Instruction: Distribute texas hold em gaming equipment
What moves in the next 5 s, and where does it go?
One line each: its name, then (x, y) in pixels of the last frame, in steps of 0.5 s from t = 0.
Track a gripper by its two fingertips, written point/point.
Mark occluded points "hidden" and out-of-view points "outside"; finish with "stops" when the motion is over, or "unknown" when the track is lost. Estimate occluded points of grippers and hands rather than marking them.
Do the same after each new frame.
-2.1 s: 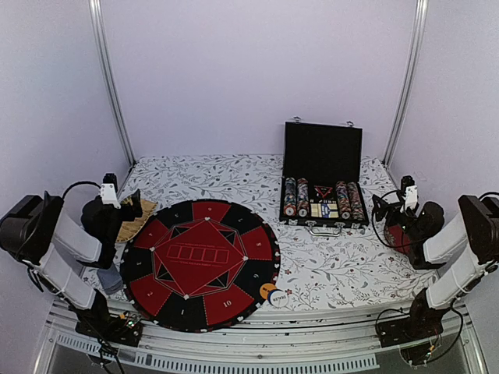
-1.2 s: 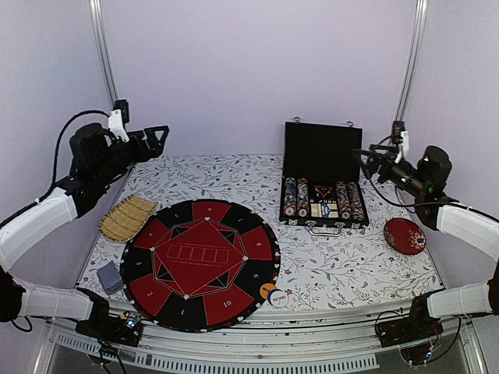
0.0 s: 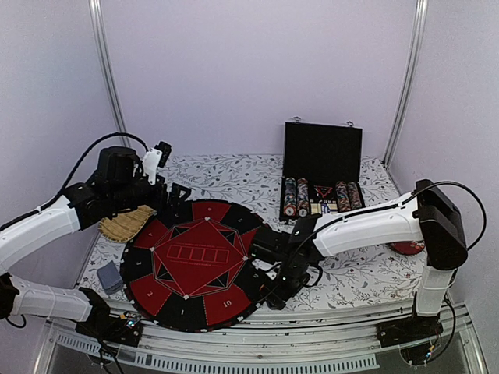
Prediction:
white dealer button: hidden hidden hidden hidden (206, 294) (200, 340) hidden hidden hidden hidden hidden
left gripper: (191, 190)/(179, 188) (191, 189)/(180, 187) (192, 189)/(180, 187) (188, 188)/(176, 186) (179, 184)/(168, 183) (177, 183)/(166, 182) (175, 182)/(164, 181) (173, 179)/(162, 179) (171, 178)/(160, 178) stops
right gripper: (268, 302)/(282, 308) (273, 302)/(285, 307) (276, 301)/(287, 306) (262, 296)/(272, 300) (217, 284)/(228, 287) (211, 299)/(225, 304) (200, 329)/(216, 337) (183, 350)/(202, 361) (187, 350)/(206, 362) (193, 348)/(212, 362) (195, 347)/(213, 362)

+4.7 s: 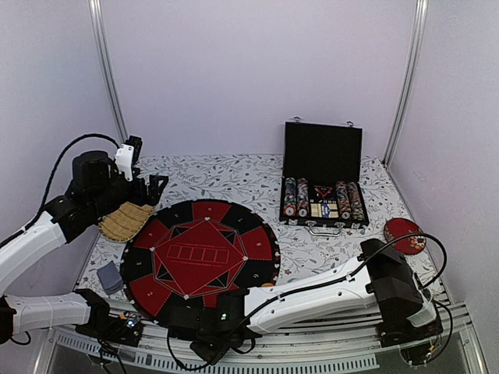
right gripper: (193, 348)/(212, 362) (196, 346)/(214, 361) (183, 346)/(201, 359) (189, 348)/(205, 359) (204, 348)/(218, 358) (217, 341)/(229, 348) (217, 321)/(229, 328) (231, 308)/(245, 317) (254, 299)/(268, 311) (266, 301)/(277, 311) (271, 304)/(279, 311)

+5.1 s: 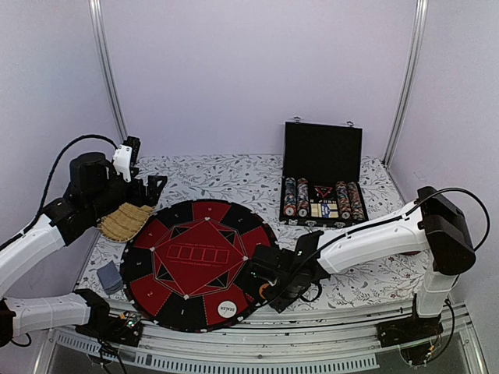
blue small blind button: hidden hidden (233, 228) hidden hidden (160, 226) (144, 246) (136, 257) stops
left gripper: (167, 178)/(157, 178) (178, 186)/(170, 188) (209, 211)/(214, 223) (218, 219)/(218, 226) (219, 224)/(219, 229) (174, 225)/(174, 229) (144, 244)/(144, 248) (136, 254)/(135, 259) (130, 248)/(125, 258) (126, 219)/(120, 224) (138, 206)/(129, 204)
right gripper: (272, 305)/(280, 312) (257, 275)/(265, 281) (227, 224)/(230, 232) (218, 224)/(221, 232) (215, 224)/(220, 234) (233, 224)/(237, 243) (266, 225)/(261, 246) (275, 224)/(266, 248) (273, 237)/(281, 265) (267, 270)/(283, 289) (260, 287)/(273, 301)

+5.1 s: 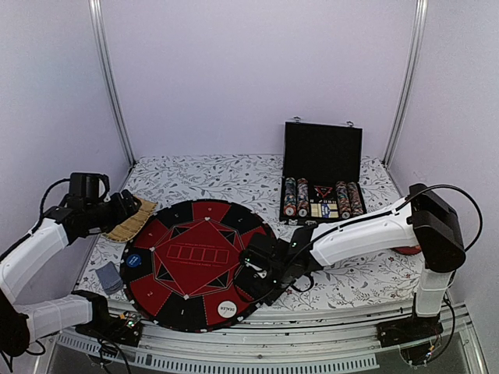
left gripper: (141, 202)/(132, 198) (146, 198)/(136, 195) (147, 196)/(136, 193) (149, 194)/(138, 192) (150, 197)/(140, 193) (146, 206)/(132, 205) (130, 227)/(97, 246) (124, 255)/(92, 277) (127, 268)/(98, 288) (126, 269)/(103, 286) (125, 268)/(104, 283)
right gripper: (258, 292)/(270, 304) (263, 295)/(271, 302) (259, 262)/(267, 266) (250, 214)/(258, 220) (244, 221)/(253, 227) (243, 219)/(254, 227) (256, 207)/(270, 222) (263, 229)/(279, 243) (261, 230)/(278, 245) stops

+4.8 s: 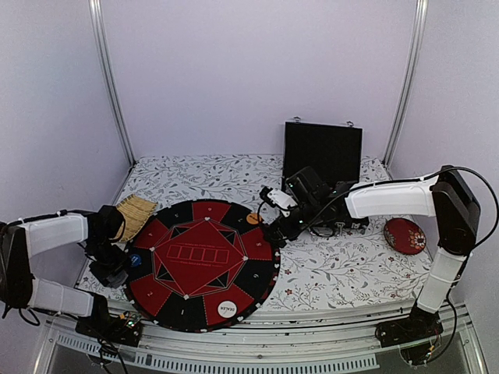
blue-backed card deck: (114, 273) (112, 270) (127, 245) (193, 242) (273, 266) (282, 281) stops
left gripper: (126, 269)/(104, 285) (124, 266)/(103, 280) (139, 242)/(116, 253) (206, 240)/(182, 248) (275, 262)/(264, 288) (285, 274)/(278, 299) (282, 273)/(278, 302) (278, 270)/(279, 297) (273, 265)/(275, 294) (261, 245)/(259, 288) (230, 234)/(240, 271)
right gripper: (264, 233)/(281, 247) (264, 231)/(281, 245) (268, 225)/(289, 236) (296, 218)/(315, 227) (313, 229)/(337, 238) (312, 247)/(337, 253) (306, 257)/(331, 261) (304, 258)/(330, 262) (302, 257)/(326, 265) (297, 229)/(301, 263) (276, 263)/(295, 293)

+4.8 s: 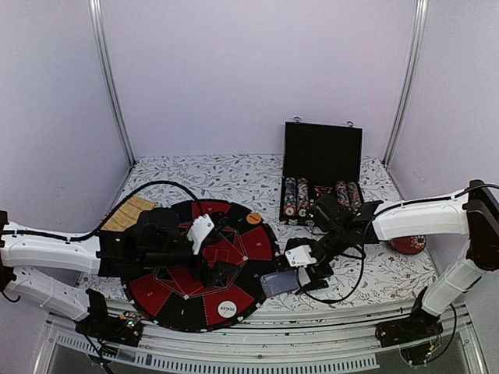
blue-backed card deck: (281, 282) (281, 282) (280, 284) (278, 281) (270, 263) (264, 252) (263, 252) (262, 246) (261, 238) stops
left gripper: (228, 232)/(239, 268) (232, 237)/(240, 276) (234, 237)/(241, 276) (232, 236)/(240, 271) (244, 242)/(249, 259) (257, 248)/(258, 252) (258, 246)/(258, 251) (256, 241)/(256, 245) (252, 234)/(252, 239) stops
right gripper: (278, 260)/(296, 293) (271, 269)/(292, 294) (267, 272)/(286, 296) (266, 270)/(284, 292) (265, 253)/(276, 273) (262, 242)/(270, 261) (262, 239)/(272, 262) (261, 228)/(267, 255) (261, 215)/(254, 243) (261, 216)/(252, 243) (259, 222)/(249, 243)

